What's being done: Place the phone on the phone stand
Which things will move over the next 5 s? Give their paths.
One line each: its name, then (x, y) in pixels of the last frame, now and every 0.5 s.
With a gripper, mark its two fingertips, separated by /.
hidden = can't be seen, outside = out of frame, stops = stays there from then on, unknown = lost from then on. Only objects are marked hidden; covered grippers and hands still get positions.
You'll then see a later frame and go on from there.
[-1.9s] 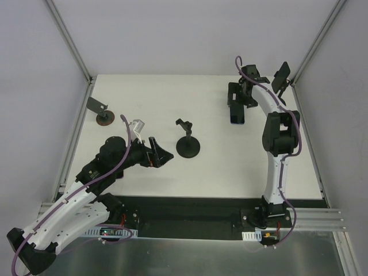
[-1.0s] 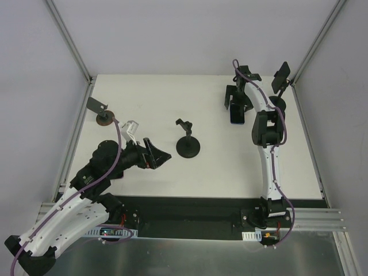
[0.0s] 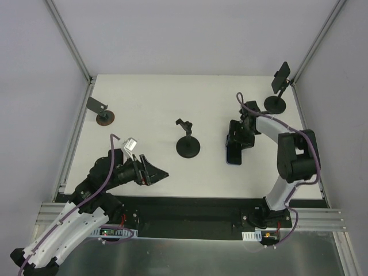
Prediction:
black phone with blue edge: (234, 151) (211, 157) (205, 158) (205, 158) (205, 158) (205, 158) (209, 158) (209, 158) (209, 158) (211, 161) (216, 166)
robot's left gripper: (159, 171)/(168, 173) (175, 186)/(187, 193) (175, 175)/(189, 182) (167, 177)/(181, 182) (167, 180)/(180, 185) (167, 179)/(180, 184) (160, 165)/(177, 172) (163, 168)/(179, 175) (164, 172)/(179, 180) (169, 178)/(182, 187) (171, 174)/(184, 180)
robot's right gripper: (228, 145)/(241, 147) (215, 150)/(224, 154) (209, 150)/(225, 155) (196, 152)/(216, 154) (196, 156)/(215, 160) (198, 157)/(215, 161) (205, 156)/(220, 159) (203, 153)/(221, 157) (204, 154)/(219, 159) (204, 156)/(218, 159) (210, 162)/(224, 163)

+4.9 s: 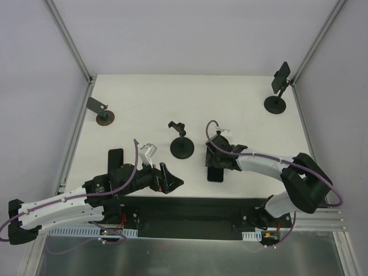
black phone with blue edge: (216, 166) (218, 163) (217, 163) (217, 163) (200, 167) (176, 178) (163, 182) (163, 182) (163, 182) (172, 183) (188, 179)
black clamp phone stand: (181, 142) (181, 142) (181, 142) (181, 142) (181, 142) (181, 142) (181, 142) (182, 142) (184, 147) (189, 153) (193, 154)
robot's left gripper: (170, 175)/(183, 181) (180, 171)/(194, 174) (194, 156)/(205, 156) (211, 152)/(220, 152) (213, 153)/(214, 153) (173, 167)/(174, 168) (158, 173)/(159, 173) (157, 173)/(158, 173) (158, 174)/(159, 174) (167, 171)/(168, 172) (187, 169)/(187, 170)
robot's right gripper: (209, 162)/(223, 163) (211, 161)/(224, 159) (210, 160)/(222, 155) (210, 162)/(221, 156) (210, 162)/(225, 155) (212, 155)/(230, 153) (176, 137)/(189, 137) (181, 133)/(192, 133) (189, 132)/(190, 132) (203, 140)/(204, 140) (205, 143)/(206, 143)

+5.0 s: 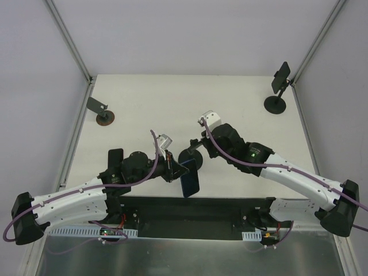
black phone with blue edge: (189, 178) (195, 177) (201, 179) (206, 168) (209, 163) (205, 160) (197, 153) (187, 138) (192, 149) (197, 161) (197, 165)
black clamp phone stand: (193, 154) (193, 154) (193, 155) (191, 162) (190, 165) (190, 165) (191, 162) (189, 158) (189, 165) (192, 171) (194, 175)
robot's left gripper: (188, 168)/(189, 169) (194, 168)/(194, 168) (201, 175)/(200, 177) (208, 164)/(207, 166) (211, 157)/(210, 158) (208, 154)/(207, 155) (193, 145)/(194, 146) (189, 128)/(191, 128) (188, 140)/(189, 141) (199, 159)/(199, 160) (188, 160)/(194, 174)
robot's right gripper: (205, 143)/(206, 143) (205, 143)/(206, 143) (206, 146)/(207, 145) (203, 150)/(204, 149) (202, 151)/(203, 151) (203, 151)/(203, 150) (200, 148)/(201, 148) (201, 156)/(201, 156) (206, 165)/(223, 159) (202, 184)/(211, 167) (204, 176)/(212, 158)

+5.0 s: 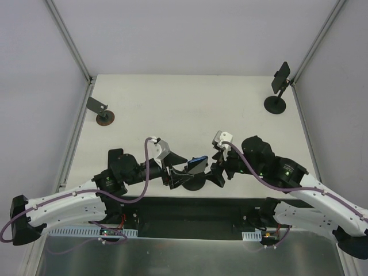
black phone with blue edge: (197, 166) (195, 165) (203, 158) (251, 129) (290, 105) (289, 100) (285, 97) (285, 98) (289, 97) stops
black clamp phone stand: (194, 175) (195, 175) (202, 170) (242, 144) (275, 122) (278, 118) (278, 116) (278, 117) (281, 117) stops
robot's left gripper: (188, 160)/(194, 174) (178, 166)/(182, 179) (182, 169)/(187, 182) (183, 160)/(189, 175) (189, 155)/(195, 168) (188, 144)/(193, 155) (188, 142)/(193, 152) (187, 143)/(191, 153) (190, 143)/(195, 152) (189, 142)/(194, 152) (178, 146)/(184, 154)
robot's right gripper: (204, 176)/(212, 158) (196, 172)/(197, 164) (197, 156)/(197, 155) (279, 116)/(281, 116) (292, 99)/(294, 100) (294, 93)/(296, 93) (285, 92)/(287, 92) (287, 93)/(289, 93) (291, 93)/(293, 93) (282, 92)/(301, 90) (292, 87)/(318, 90)

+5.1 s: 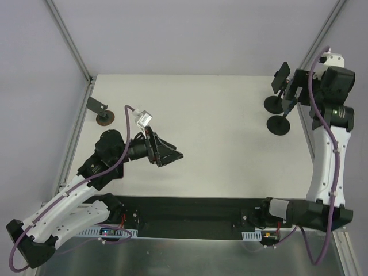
grey stand with brown base: (102, 112) (102, 112) (102, 112) (102, 112) (103, 112) (147, 120) (187, 156) (196, 175) (196, 175) (196, 175) (198, 173)
robot's left gripper: (176, 147)/(182, 153) (142, 135)/(160, 130) (90, 120)/(103, 107) (91, 108)/(104, 101) (97, 102)/(100, 101) (138, 108)/(139, 108) (195, 150)/(195, 150) (201, 157)/(201, 163) (191, 118)/(196, 130) (165, 114)/(177, 124) (162, 110)/(174, 120)
robot's right gripper: (290, 90)/(316, 94) (216, 149)/(232, 146) (212, 149)/(228, 142) (209, 144)/(224, 136) (210, 145)/(225, 136) (213, 148)/(228, 142) (220, 163)/(235, 156) (207, 171)/(219, 163) (203, 171)/(211, 164) (198, 168)/(202, 164) (197, 166)/(198, 165)

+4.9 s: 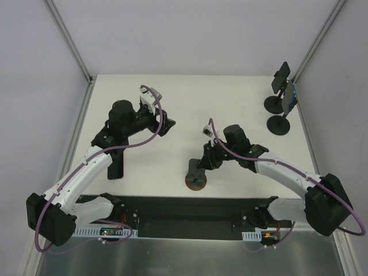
grey stand with brown base: (196, 175) (217, 159) (274, 143) (280, 144) (283, 141) hidden (285, 144) stops
black phone: (116, 164) (116, 164) (116, 164) (116, 164) (116, 164) (116, 164) (116, 164) (116, 164) (116, 164) (116, 164) (123, 161)
robot's left gripper: (163, 111)/(175, 121) (160, 109)/(172, 118) (162, 109)/(173, 118) (162, 106)/(173, 116) (162, 107)/(173, 116) (157, 105)/(169, 112) (152, 107)/(165, 111) (114, 130)/(129, 123) (97, 161)/(110, 145) (105, 168)/(114, 150) (117, 166)/(129, 150)
robot's right gripper: (197, 166)/(199, 165) (219, 151)/(219, 151) (286, 137)/(286, 137) (287, 135)/(287, 135) (289, 133)/(291, 134) (299, 133)/(310, 139) (229, 133)/(241, 131) (190, 175)/(199, 165) (204, 176)/(214, 161) (209, 171)/(222, 158) (204, 171)/(219, 160)

